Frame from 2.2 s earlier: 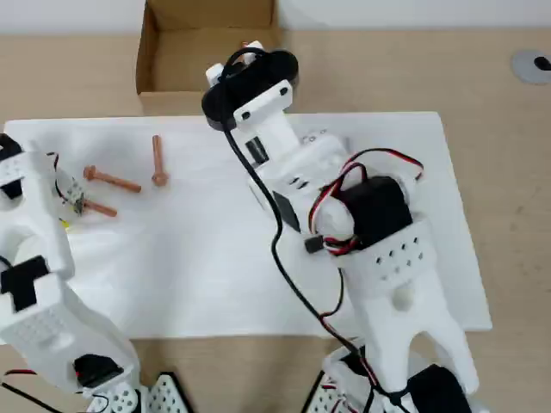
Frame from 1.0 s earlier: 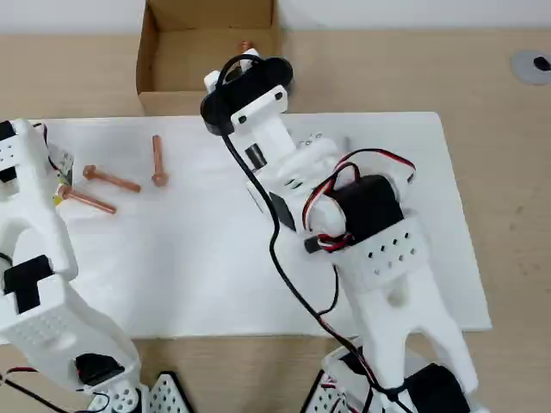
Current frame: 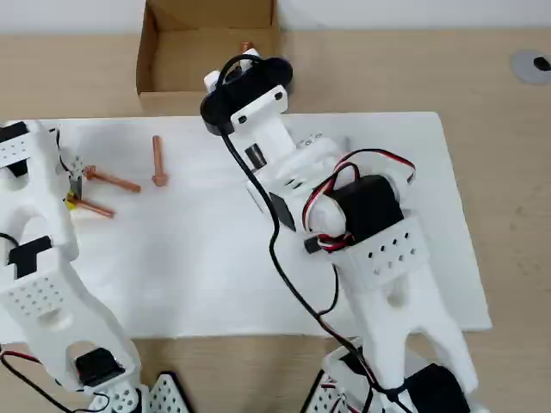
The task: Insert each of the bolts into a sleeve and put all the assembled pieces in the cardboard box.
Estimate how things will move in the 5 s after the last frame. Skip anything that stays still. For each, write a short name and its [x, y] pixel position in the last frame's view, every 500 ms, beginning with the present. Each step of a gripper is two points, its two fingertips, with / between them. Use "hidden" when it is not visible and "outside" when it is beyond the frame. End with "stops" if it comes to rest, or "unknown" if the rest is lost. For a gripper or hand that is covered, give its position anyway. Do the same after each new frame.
copper bolt: [88, 206] [74, 184] [77, 157] [104, 188] [130, 219] [156, 250] [172, 237] [187, 223] [196, 209] [175, 193] [169, 188]
left gripper: [71, 206]/[77, 198] [53, 174]/[63, 166] [64, 147]/[81, 139] [87, 176]/[110, 173] [111, 206]/[138, 206] [134, 235]/[167, 239] [152, 217]/[183, 223] [170, 199]/[198, 207] [179, 183]/[206, 192] [156, 176]/[184, 179] [147, 176]/[177, 176]
right gripper: [260, 165]/[274, 158] [261, 162]/[275, 155] [259, 175]/[275, 166] [236, 199]/[253, 187] [213, 223]/[230, 207] [189, 247]/[208, 228] [189, 244]/[208, 224] [189, 241]/[209, 221] stops

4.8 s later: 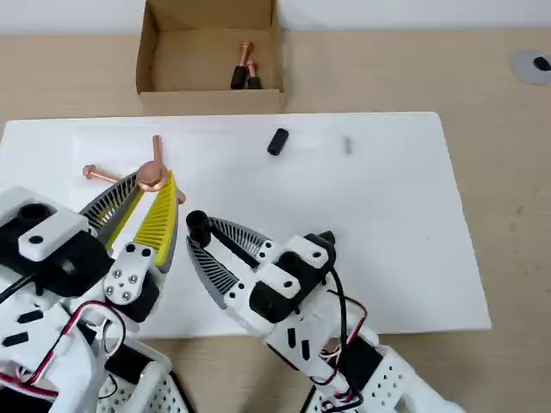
copper bolt: [163, 184] [178, 195] [182, 203] [181, 207] [181, 205] [188, 202] [192, 186] stops
left gripper: [141, 172]/[170, 171] [157, 183]/[188, 182] [161, 189]/[192, 189] [160, 191]/[191, 194] [161, 189]/[190, 192] [171, 184]/[199, 188] [169, 174]/[199, 181] [169, 172]/[199, 179] [165, 184]/[197, 191] [170, 183]/[201, 190] [167, 174]/[198, 180]

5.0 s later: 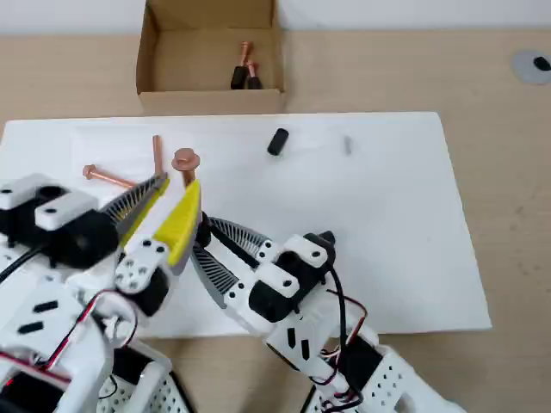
copper bolt: [190, 183] [182, 190] [179, 200] [180, 200] [191, 212] [202, 215] [212, 218] [226, 213] [246, 194] [267, 113] [248, 26]
black sleeve: [201, 229] [200, 230] [198, 232] [198, 232] [203, 227] [208, 224] [214, 220] [225, 210] [246, 190] [267, 114] [246, 22]
left gripper: [167, 174]/[198, 180] [167, 166]/[195, 168] [179, 167]/[189, 169] [180, 167]/[189, 169] [190, 177]/[205, 183] [180, 178]/[202, 185] [170, 178]/[199, 186] [139, 182]/[171, 187] [76, 191]/[107, 189] [67, 194]/[96, 191] [69, 182]/[96, 178]
right gripper: [191, 239]/[210, 218] [189, 239]/[209, 218] [188, 240]/[205, 219] [188, 240]/[205, 219] [195, 237]/[212, 215] [199, 231]/[217, 211] [202, 226]/[223, 207] [212, 215]/[234, 197] [233, 195]/[254, 176] [251, 113]/[278, 100] [231, 26]/[257, 14]

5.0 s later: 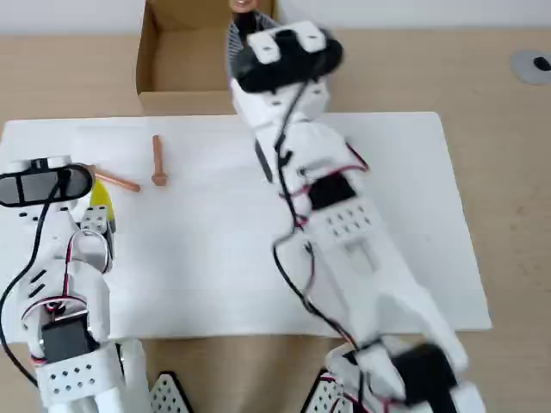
copper bolt: [248, 26] hidden [244, 19] hidden hidden [209, 53] [207, 53] [219, 56] [233, 60] [241, 63] [247, 65]
black sleeve: [246, 22] hidden hidden hidden hidden [203, 66] [200, 66] [211, 69] [224, 73] [233, 76] [239, 78]
copper bolt with black sleeve: hidden [242, 65] [242, 65] [242, 65] [242, 65] hidden hidden [251, 77] stops
left gripper: [69, 182]/[96, 178] [68, 183]/[96, 179] [70, 187]/[98, 182] [65, 184]/[93, 180] [65, 184]/[93, 180] [65, 184]/[93, 180] [67, 191]/[94, 180] [70, 175]/[93, 160] [76, 171]/[94, 153] [81, 185]/[95, 164] [84, 194]/[95, 171]
right gripper: [231, 26]/[257, 14] [232, 19]/[255, 12] [235, 25]/[256, 19] [237, 36]/[257, 31] [237, 34]/[260, 28] [237, 33]/[270, 27] [247, 59]/[279, 54] [283, 89]/[314, 87] [306, 124]/[336, 120] [309, 158]/[337, 153] [312, 185]/[338, 180]

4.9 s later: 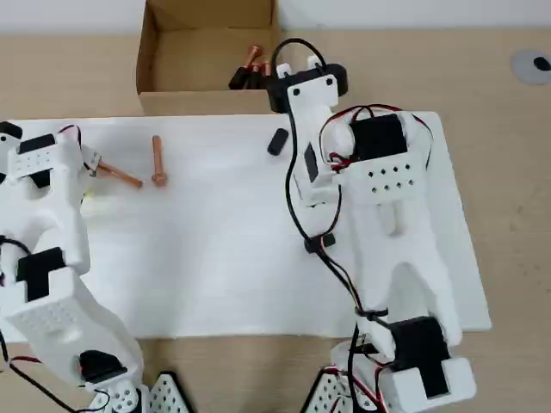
copper bolt: [115, 173] [115, 173] [116, 170] [118, 165] [117, 167] [151, 145] [159, 141] [162, 141] stops
copper bolt: [158, 161] [158, 161] [158, 160] [158, 160] [158, 160] [168, 158] [174, 155] [181, 153] [186, 150] stops
left gripper: [85, 197]/[96, 173] [80, 184]/[91, 165] [86, 182]/[97, 165] [89, 169]/[100, 153] [96, 169]/[106, 157] [102, 173]/[108, 157] [116, 160]/[125, 145] [131, 144]/[145, 130] [150, 131]/[167, 119] [156, 132]/[172, 120] [157, 129]/[175, 122]
right gripper: [312, 185]/[338, 180] [311, 186]/[338, 180] [311, 186]/[337, 181] [311, 186]/[337, 181] [311, 186]/[337, 181] [311, 186]/[337, 181] [309, 193]/[336, 187] [307, 200]/[333, 195] [305, 208]/[331, 202] [303, 217]/[328, 210] [302, 219]/[327, 212]

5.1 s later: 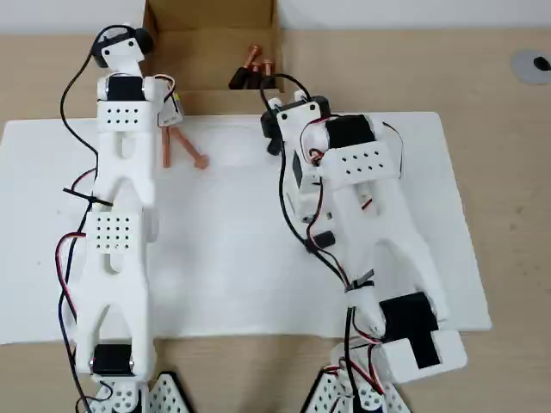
copper bolt: [166, 141] [166, 141] [166, 140] [163, 146] [159, 142] [151, 176] [143, 210] [146, 246] [148, 241] [130, 238] [117, 237]
copper bolt: [189, 149] [188, 150] [185, 152] [182, 158] [176, 163] stops
left gripper: [157, 128]/[176, 122] [158, 129]/[175, 124] [158, 127]/[172, 123] [154, 132]/[167, 128] [149, 127]/[162, 123] [143, 155]/[158, 151] [137, 183]/[155, 179] [140, 216]/[161, 214] [142, 216]/[163, 214] [122, 213]/[143, 210] [107, 212]/[127, 209]
right gripper: [302, 219]/[327, 212] [302, 218]/[327, 211] [302, 216]/[327, 209] [301, 208]/[326, 201] [301, 208]/[326, 201] [313, 215]/[339, 210] [325, 222]/[351, 218] [325, 216]/[350, 213] [305, 160]/[331, 157] [270, 148]/[296, 142] [264, 145]/[290, 138]

